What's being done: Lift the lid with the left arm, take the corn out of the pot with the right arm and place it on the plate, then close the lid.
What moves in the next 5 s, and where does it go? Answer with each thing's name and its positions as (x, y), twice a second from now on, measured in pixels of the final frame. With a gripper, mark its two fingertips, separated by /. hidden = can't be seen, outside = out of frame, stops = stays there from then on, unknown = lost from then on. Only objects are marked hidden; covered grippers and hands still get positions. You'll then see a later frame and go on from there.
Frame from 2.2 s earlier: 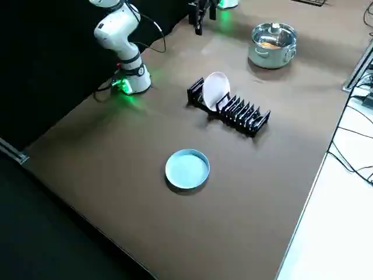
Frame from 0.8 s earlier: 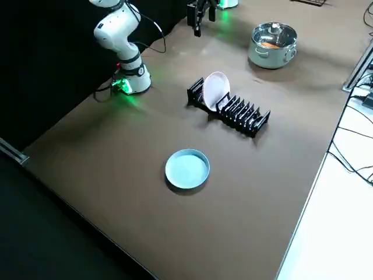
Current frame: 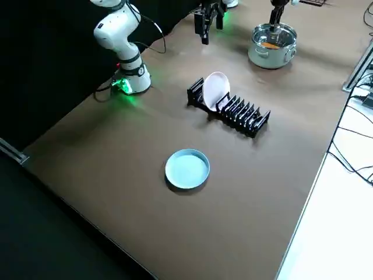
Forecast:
left gripper: (205, 44)/(220, 29) (206, 47)/(221, 32) (207, 51)/(221, 36) (207, 54)/(222, 39) (208, 54)/(222, 39) (214, 49)/(227, 33) (221, 44)/(231, 28) (244, 34)/(253, 20) (260, 30)/(268, 18) (265, 37)/(274, 27) (268, 44)/(277, 35)

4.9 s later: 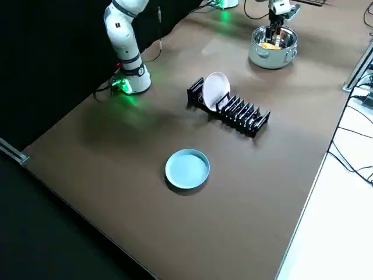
glass pot lid with knob: hidden hidden hidden hidden hidden hidden hidden hidden (286, 23) (283, 27) (280, 32)
orange corn cob: (270, 46) (270, 46) (271, 46) (272, 45) (280, 30) (289, 16) (263, 50) (235, 87) (207, 125) (200, 140) (193, 155)
left gripper: (269, 42)/(278, 33) (267, 48)/(276, 39) (267, 49)/(274, 42) (268, 47)/(272, 42) (276, 34)/(279, 28) (283, 20)/(286, 14) (257, 54)/(261, 47) (228, 92)/(233, 84) (200, 129)/(205, 121) (193, 144)/(198, 136) (187, 159)/(192, 152)
right gripper: outside outside outside outside outside outside outside outside (286, 18)/(289, 12) (283, 22)/(286, 17) (279, 27)/(283, 21)

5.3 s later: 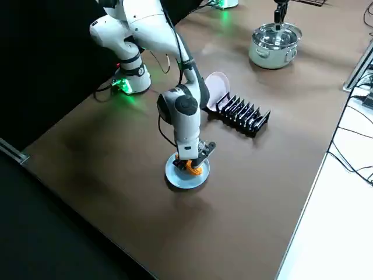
left gripper: (182, 169)/(188, 162) (182, 167)/(189, 158) (181, 166)/(190, 155) (195, 132)/(204, 119) (212, 86)/(223, 70) (226, 47)/(237, 30) (229, 35)/(240, 19) (223, 41)/(235, 26) (220, 41)/(232, 27) (217, 41)/(228, 27) (212, 33)/(225, 18)

